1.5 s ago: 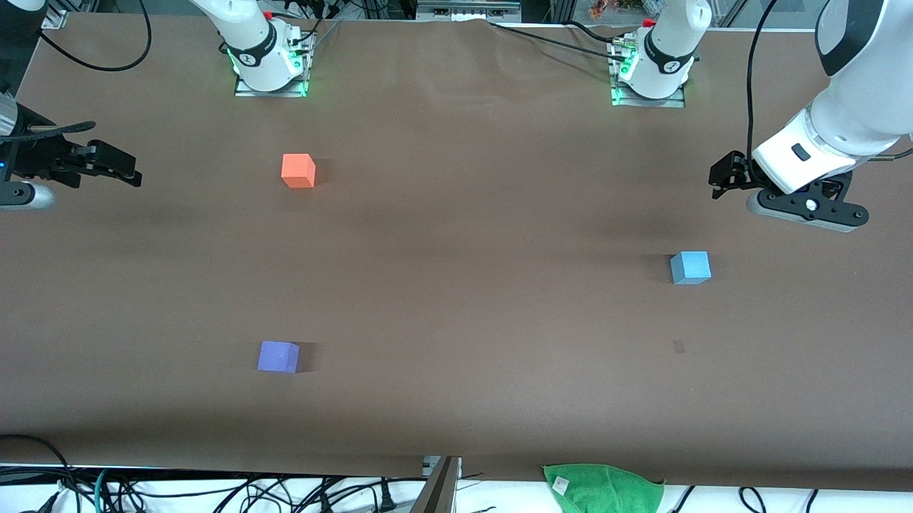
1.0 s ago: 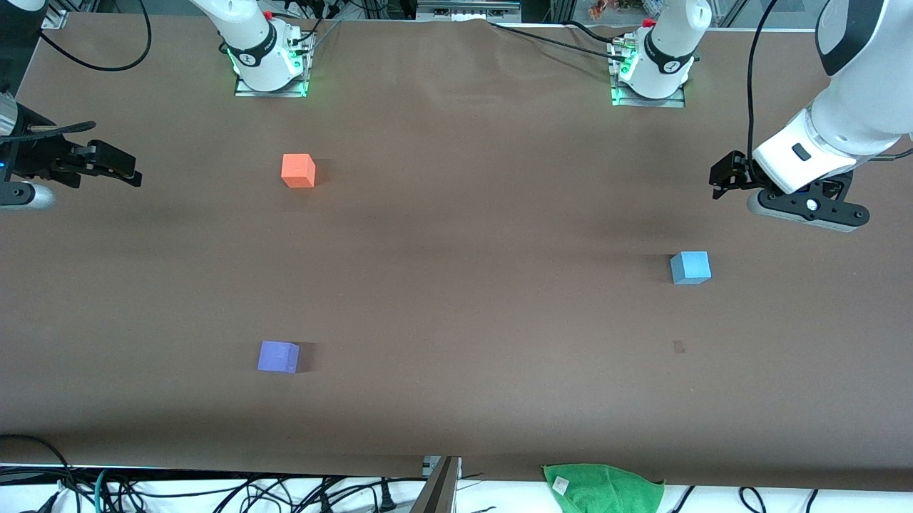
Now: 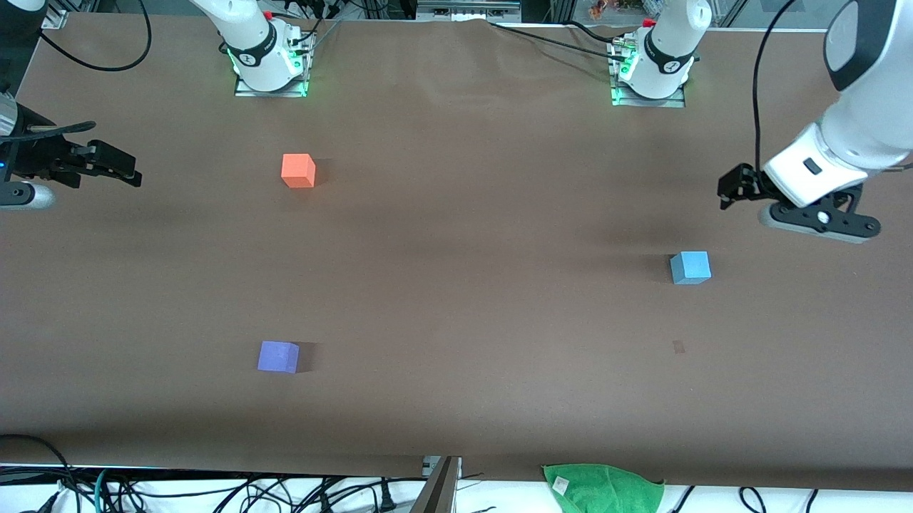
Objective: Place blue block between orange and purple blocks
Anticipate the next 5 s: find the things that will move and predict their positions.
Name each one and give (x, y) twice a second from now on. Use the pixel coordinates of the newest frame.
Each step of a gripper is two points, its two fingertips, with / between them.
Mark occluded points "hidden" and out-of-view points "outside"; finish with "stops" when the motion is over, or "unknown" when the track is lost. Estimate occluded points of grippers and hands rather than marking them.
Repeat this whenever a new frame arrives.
light blue block: (690, 266) (690, 266) (690, 266) (690, 266) (691, 267) (692, 275) (693, 282) (689, 289) hidden (481, 242) (455, 238)
robot's left gripper: (724, 205)/(781, 216) (740, 245)/(792, 252) (721, 272)/(767, 278) (688, 267)/(729, 274) (675, 258)/(713, 265) (668, 262)/(705, 266) (675, 272)/(698, 275) (667, 285)/(692, 289) (570, 259)/(595, 265) (464, 237)/(487, 241) (443, 233)/(464, 236)

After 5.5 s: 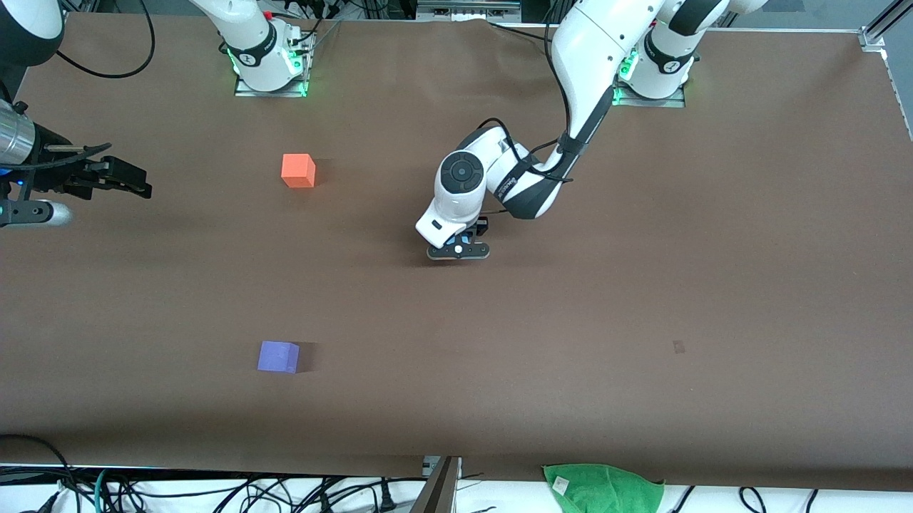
robot's left gripper: (441, 236)/(464, 235) (437, 234)/(474, 233) (472, 237)/(514, 231) (576, 286)/(618, 269) (608, 294)/(653, 284) (613, 289)/(661, 287) (663, 281)/(714, 276) (759, 258)/(812, 245) (757, 227)/(807, 214) (706, 179)/(757, 173) (748, 182)/(803, 172)
robot's right gripper: (93, 194)/(148, 193) (118, 199)/(171, 195) (175, 208)/(227, 207) (264, 218)/(314, 220) (354, 234)/(398, 240) (417, 241)/(457, 248) (428, 245)/(466, 251) (435, 245)/(472, 249) (437, 247)/(474, 251) (446, 249)/(468, 251) (427, 262)/(450, 264)

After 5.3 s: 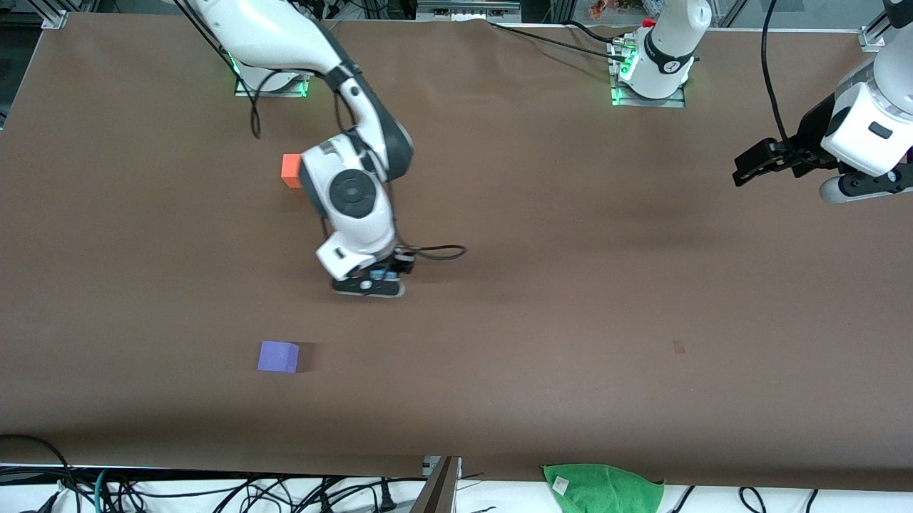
light blue block: (384, 269) (314, 266) (286, 260) stops
robot's left gripper: (737, 180)/(791, 172) (730, 180)/(782, 172) (727, 181)/(778, 174) (721, 183)/(772, 176) stops
robot's right gripper: (372, 272)/(396, 274) (301, 268)/(326, 270) (275, 264)/(298, 266) (275, 262)/(297, 264) (274, 264)/(299, 266) (261, 265)/(300, 266) (207, 243)/(254, 240) (155, 219)/(209, 214) (112, 179)/(170, 173) (90, 148)/(151, 142) (89, 138)/(149, 132)

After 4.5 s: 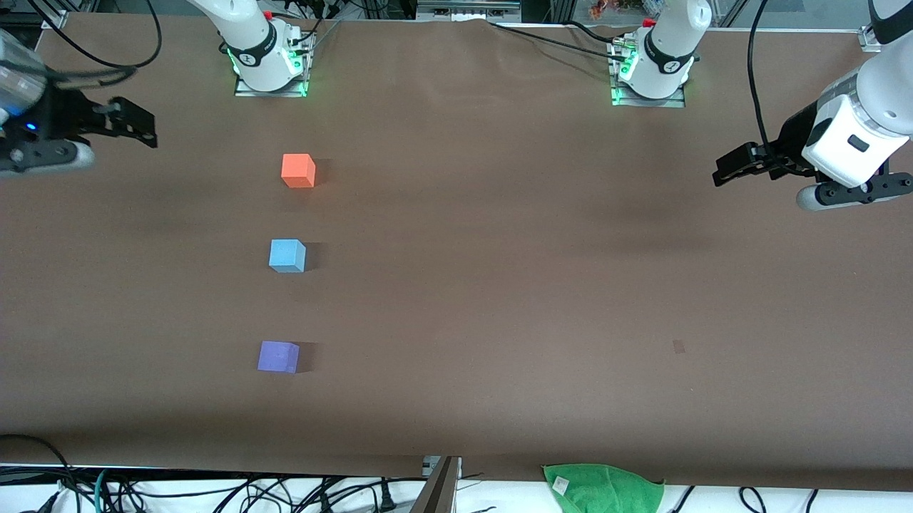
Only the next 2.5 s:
robot's left gripper: (716, 180)/(767, 174) (718, 181)/(769, 174) (733, 190)/(788, 181) stops

